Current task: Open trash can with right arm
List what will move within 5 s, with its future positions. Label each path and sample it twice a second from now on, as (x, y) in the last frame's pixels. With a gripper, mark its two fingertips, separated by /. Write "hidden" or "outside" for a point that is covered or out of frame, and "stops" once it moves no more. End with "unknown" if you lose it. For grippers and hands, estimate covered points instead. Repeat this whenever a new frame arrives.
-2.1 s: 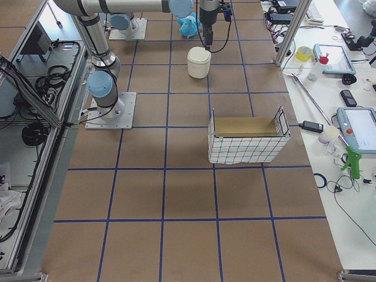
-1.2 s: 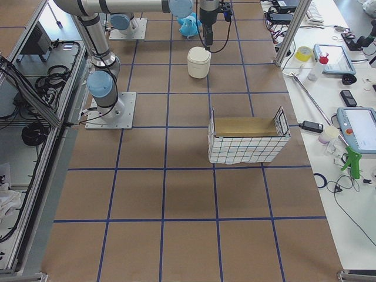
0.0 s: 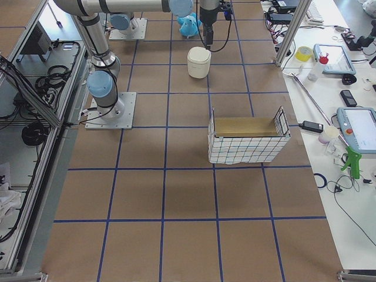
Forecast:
robot's right gripper: (206, 37)/(208, 49) (206, 37)/(208, 49) (206, 35)/(208, 48) (204, 26)/(204, 37) (195, 44)/(195, 45) (198, 55)/(198, 55) stops

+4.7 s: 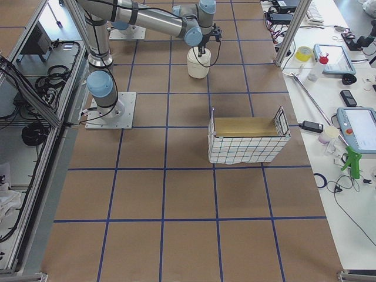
robot's right gripper: (199, 56)/(199, 56) (199, 56)/(199, 56) (197, 42)/(197, 42) (199, 34)/(199, 35) (203, 34)/(206, 43) (211, 34)/(216, 46) (215, 34)/(220, 45) (209, 36)/(213, 47) (212, 38)/(215, 50) (210, 38)/(213, 50) (204, 36)/(206, 47)

